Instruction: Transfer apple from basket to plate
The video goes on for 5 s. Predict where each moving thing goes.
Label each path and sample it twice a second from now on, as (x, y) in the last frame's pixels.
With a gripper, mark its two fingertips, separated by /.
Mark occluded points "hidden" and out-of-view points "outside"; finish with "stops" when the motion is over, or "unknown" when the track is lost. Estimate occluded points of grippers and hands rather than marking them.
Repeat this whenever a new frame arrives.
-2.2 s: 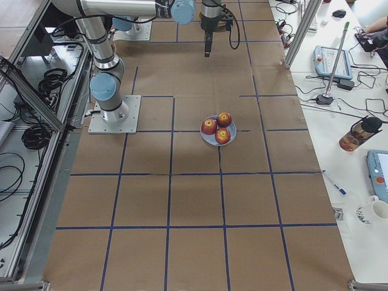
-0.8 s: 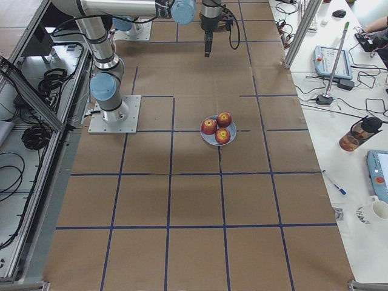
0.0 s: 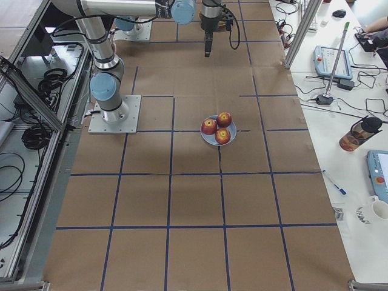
robot's left gripper: outside outside (213, 1)/(213, 8) (211, 6)/(213, 14) (210, 9)/(213, 16) (209, 11)/(212, 18) (210, 12)/(213, 19) (211, 14)/(213, 21) (211, 15)/(213, 21) (212, 14)/(214, 19) (211, 19)/(214, 25)

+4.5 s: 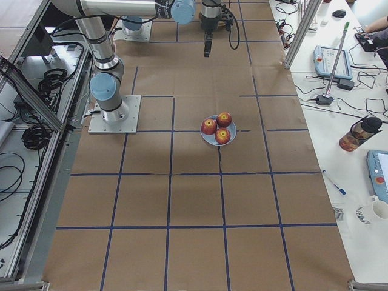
robot's left gripper: (212, 14)/(215, 19) (211, 20)/(214, 26) (211, 37)/(215, 43) (214, 54)/(218, 60) (214, 59)/(217, 66) (213, 60)/(217, 67) (214, 45)/(218, 53) (209, 9)/(210, 17) outside outside outside
robot's right gripper: (207, 45)/(207, 57) (207, 45)/(207, 57) (207, 45)/(207, 57) (207, 45)/(207, 57) (207, 45)/(207, 57) (207, 45)/(207, 57) (207, 45)/(207, 57) (207, 44)/(207, 56) (210, 39)/(209, 51) (216, 29)/(214, 40) (218, 39)/(217, 49)

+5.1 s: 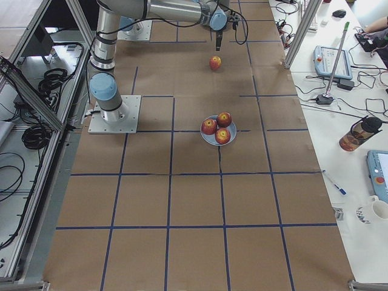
red-yellow apple: (215, 63) (215, 63) (215, 63) (216, 62) (219, 59) (223, 56) (224, 73) (224, 96) (223, 114) (222, 116) (220, 119)
robot's right gripper: (219, 41)/(218, 51) (218, 53)/(217, 63) (215, 58)/(215, 68) (215, 60)/(215, 69) (217, 61)/(217, 67) (222, 55)/(223, 61) (223, 72)/(225, 79) (219, 102)/(222, 110) (222, 114)/(225, 122) (221, 118)/(225, 126) (220, 118)/(224, 127)

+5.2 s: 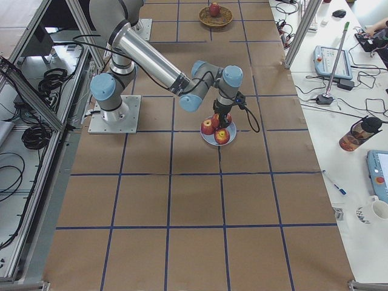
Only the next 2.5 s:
robot's right gripper: (216, 120)/(219, 128) (214, 119)/(218, 130) (217, 115)/(223, 128) (223, 97)/(230, 110) (222, 67)/(226, 80) (211, 45)/(213, 58)

